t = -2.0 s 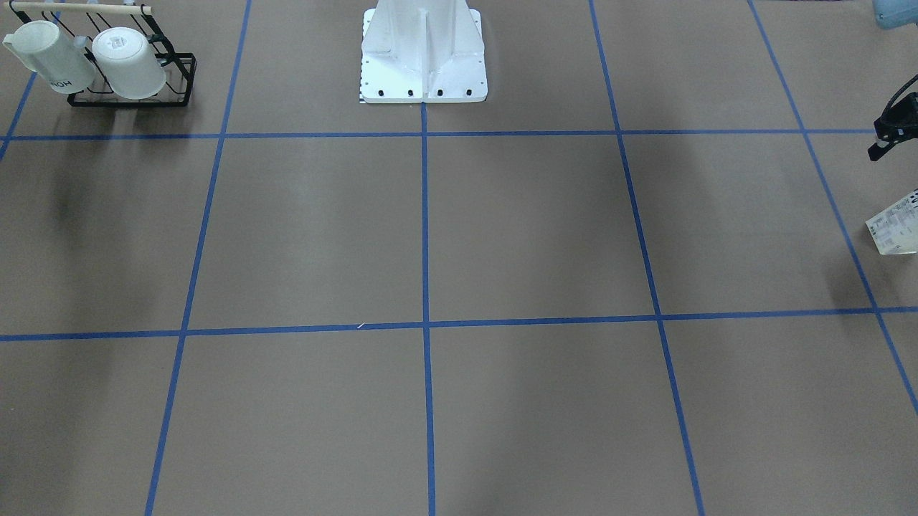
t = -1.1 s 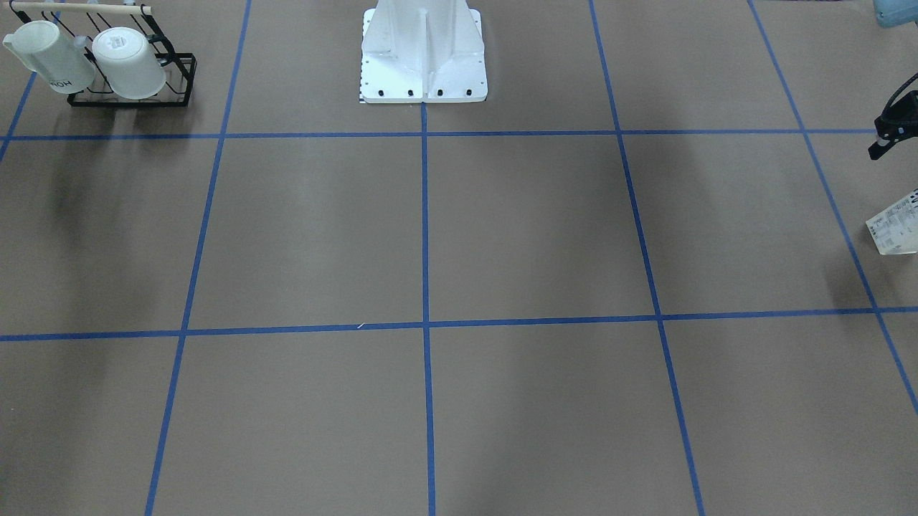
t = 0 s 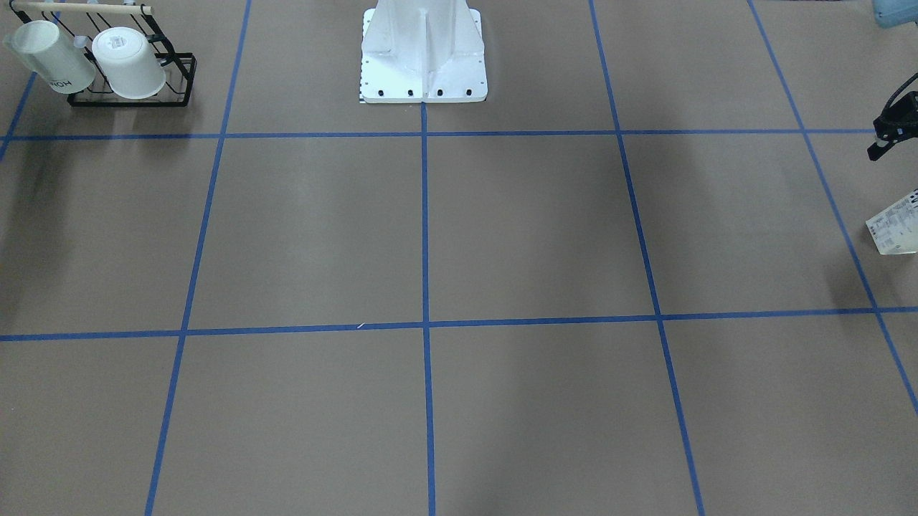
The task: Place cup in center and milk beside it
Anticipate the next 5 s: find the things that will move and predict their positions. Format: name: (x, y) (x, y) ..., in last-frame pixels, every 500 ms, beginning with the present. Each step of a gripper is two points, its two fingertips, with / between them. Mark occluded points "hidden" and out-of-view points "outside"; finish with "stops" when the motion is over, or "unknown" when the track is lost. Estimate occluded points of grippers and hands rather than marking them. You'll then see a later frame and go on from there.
white mug with dark interior: hidden hidden hidden hidden hidden hidden hidden hidden (241, 308) (274, 306) (333, 303)
robot's right gripper: outside outside outside outside outside outside outside outside (125, 324)/(121, 326) (298, 295)/(295, 297) (396, 300)/(393, 302)

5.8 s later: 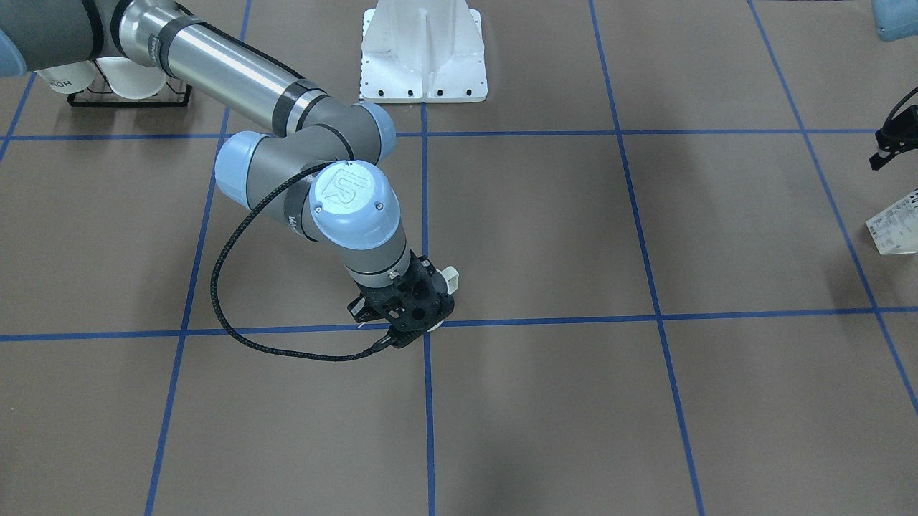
robot's left gripper: outside/(877, 165) outside/(877, 165) outside/(877, 165) outside outside outside outside outside outside outside outside
robot's right gripper: (405, 300)/(403, 302) (406, 298)/(403, 300) (420, 289)/(391, 309) (327, 294)/(271, 327) (236, 291)/(177, 319) (219, 289)/(160, 315) (183, 281)/(122, 305) outside outside outside outside

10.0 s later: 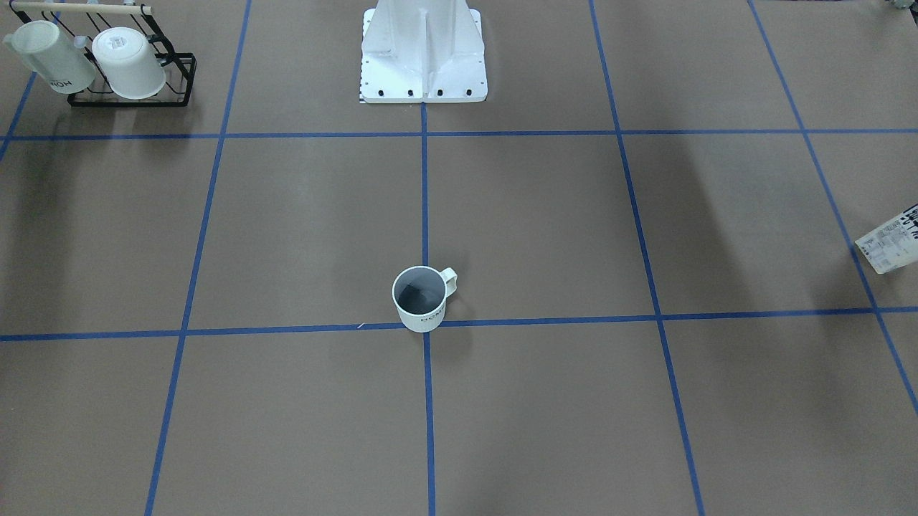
blue and white milk carton: (902, 238) (902, 238) (899, 246) (871, 255) (735, 264) (617, 275) (562, 294) (506, 312) (489, 319) stops
robot's left gripper: outside outside outside outside (819, 247)/(778, 245) (630, 257)/(589, 256) (536, 286)/(496, 287) (525, 304)/(485, 304) (516, 309)/(477, 310) (520, 308)/(463, 307) (558, 298)/(490, 295)

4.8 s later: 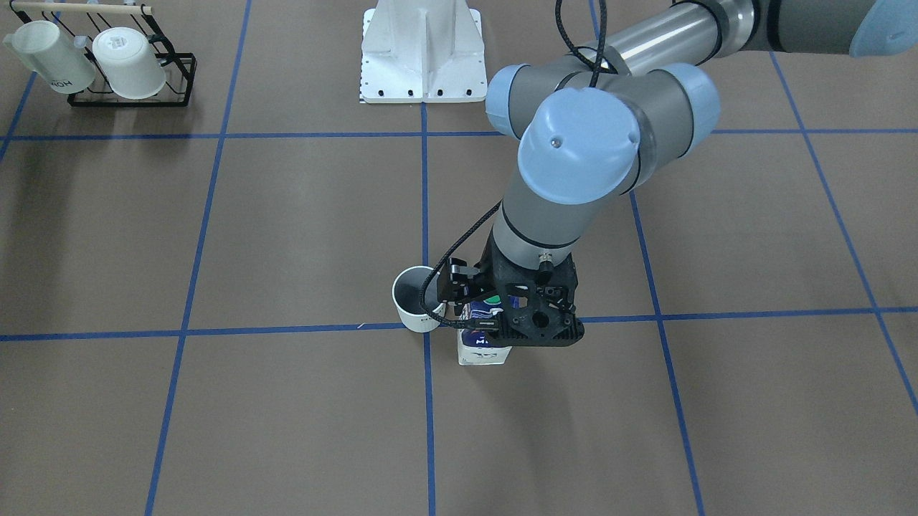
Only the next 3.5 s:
robot's left gripper: (530, 305)/(464, 303) (624, 283)/(557, 280) (786, 249)/(719, 241) outside/(854, 195) outside/(904, 166) outside/(905, 170) stops

